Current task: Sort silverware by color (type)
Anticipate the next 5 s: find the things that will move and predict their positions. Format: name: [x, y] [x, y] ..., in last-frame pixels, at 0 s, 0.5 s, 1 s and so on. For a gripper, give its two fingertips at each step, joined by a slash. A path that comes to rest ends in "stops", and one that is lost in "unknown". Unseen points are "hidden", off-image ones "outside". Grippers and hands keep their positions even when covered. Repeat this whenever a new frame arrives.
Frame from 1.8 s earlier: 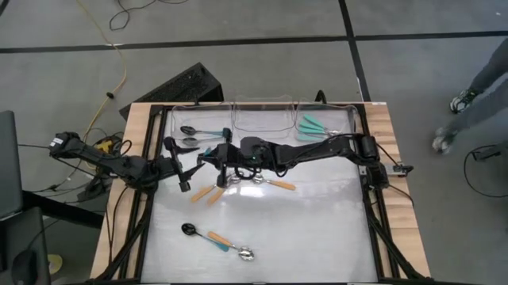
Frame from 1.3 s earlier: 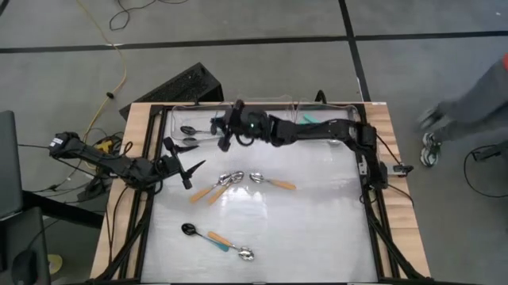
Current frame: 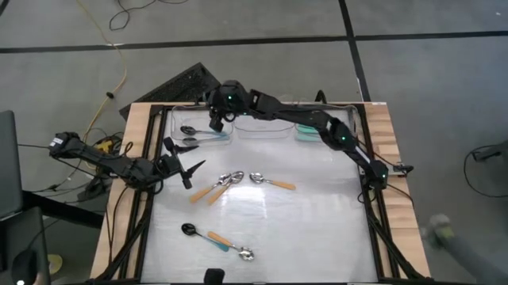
black spoon with blue handle: [205, 237] [205, 237] [205, 237] [205, 237] [205, 237] [205, 237] [205, 237] [205, 237] [205, 236] [206, 236] [210, 217]
robot's left gripper: [199, 147]/[205, 159] [199, 147]/[205, 160] [199, 147]/[205, 160] [199, 147]/[205, 160] [208, 180]/[204, 195] [205, 219]/[197, 232] [205, 228]/[197, 240] [205, 228]/[197, 239] [204, 230]/[201, 234] [203, 235]/[203, 235] [209, 216]/[209, 216]
robot's right gripper: [207, 107]/[207, 106] [208, 123]/[209, 122] [210, 124]/[211, 122] [209, 126]/[212, 119] [233, 102]/[236, 93] [246, 107]/[248, 96] [240, 116]/[242, 106] [238, 117]/[241, 108] [238, 117]/[241, 108] [238, 118]/[240, 108] [244, 123]/[246, 113]

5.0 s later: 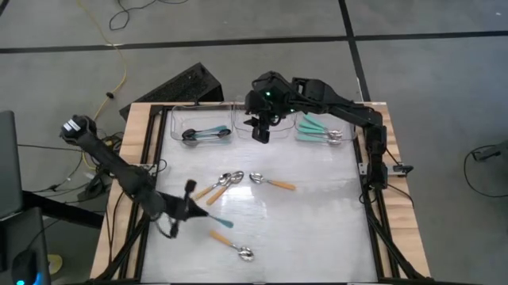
black spoon with blue handle: [210, 216] [195, 195] [188, 182] [190, 177] [198, 174] [207, 175] [211, 177] [214, 174] [217, 176] [218, 172] [220, 167]
robot's left gripper: [208, 214]/[208, 214] [193, 190]/[193, 190] [190, 184]/[190, 184] [191, 179]/[191, 179] [200, 176]/[200, 176] [207, 176]/[207, 176] [211, 176]/[211, 176] [214, 174]/[214, 174] [216, 176]/[216, 176] [216, 176]/[216, 176] [219, 169]/[218, 177]
robot's right gripper: [245, 124]/[247, 114] [258, 156]/[258, 147] [282, 159]/[284, 152] [263, 155]/[265, 146] [224, 164]/[226, 147] [214, 173]/[213, 156] [215, 179]/[213, 162] [214, 182]/[212, 164] [214, 178]/[212, 169] [213, 174]/[213, 172] [213, 172]/[213, 170]

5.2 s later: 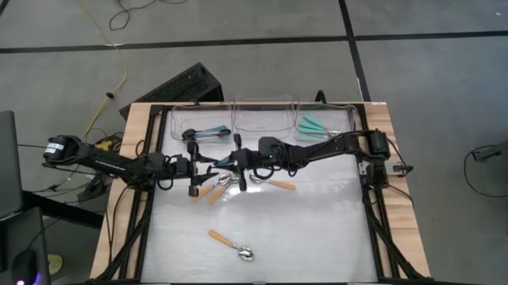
black spoon with blue handle: [220, 164] [220, 158] [225, 141] [228, 117] hidden hidden hidden [206, 130] stops
robot's left gripper: [219, 161]/[219, 172] [217, 157]/[219, 172] [210, 148]/[214, 161] [210, 151]/[214, 164] [210, 154]/[214, 166] [211, 156]/[214, 169] [211, 156]/[214, 169] [215, 166]/[215, 179] [219, 174]/[220, 187] [204, 181]/[208, 193] [205, 181]/[208, 193]
robot's right gripper: [214, 166]/[214, 164] [216, 162]/[216, 160] [218, 139]/[218, 137] [216, 114]/[216, 112] [209, 120]/[209, 118] [212, 125]/[212, 122] [211, 129]/[212, 124] [242, 126]/[242, 116] [291, 137]/[292, 126] [297, 166]/[297, 153] [290, 178]/[290, 166]

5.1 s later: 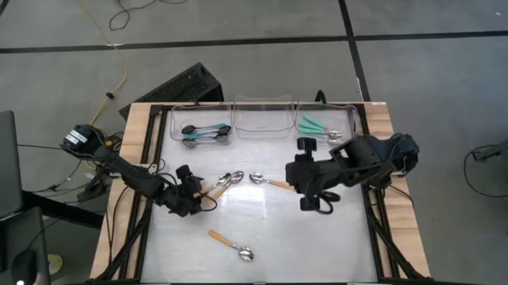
silver spoon with wooden handle: [211, 188] [212, 187] [212, 187] [213, 187] [217, 183] [222, 176] [217, 180] stops
silver spoon with wooden handle: [225, 188] [225, 188] [229, 192] [232, 196] stops
robot's left gripper: [204, 179]/[208, 191] [204, 182]/[207, 193] [204, 189]/[204, 190] [205, 186]/[206, 188] [212, 185]/[212, 187] [215, 173]/[215, 174] [211, 168]/[211, 168] [214, 182]/[215, 188] [215, 175]/[218, 188] [211, 170]/[215, 181] [210, 176]/[213, 187]
robot's right gripper: [289, 179]/[289, 167] [289, 180]/[289, 167] [289, 180]/[289, 168] [289, 180]/[289, 168] [289, 179]/[289, 167] [321, 153]/[323, 142] [317, 162]/[320, 154] [303, 176]/[306, 165] [297, 182]/[301, 170] stops

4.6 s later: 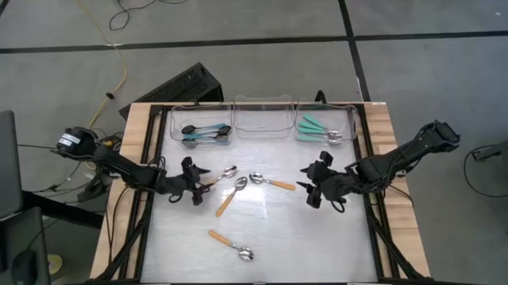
silver spoon with wooden handle: [217, 180] [217, 180] [218, 181] [219, 180] [221, 172] [219, 169] [217, 166] stops
robot's left gripper: [211, 171]/[214, 183] [210, 176]/[213, 187] [212, 180]/[214, 185] [215, 183]/[216, 184] [218, 175]/[219, 176] [217, 169]/[217, 171] stops
robot's right gripper: [296, 183]/[301, 171] [297, 183]/[301, 171] [297, 183]/[301, 171] [296, 183]/[300, 171] [291, 183]/[295, 170] [275, 175]/[278, 161] [271, 162]/[274, 150] stops

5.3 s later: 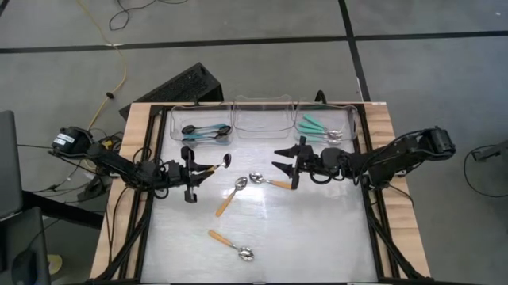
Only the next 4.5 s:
robot's right gripper: [271, 162]/[274, 151] [271, 161]/[275, 150] [271, 162]/[275, 149] [266, 163]/[270, 150] [243, 163]/[247, 150] [222, 175]/[224, 159] [218, 176]/[220, 156] stops

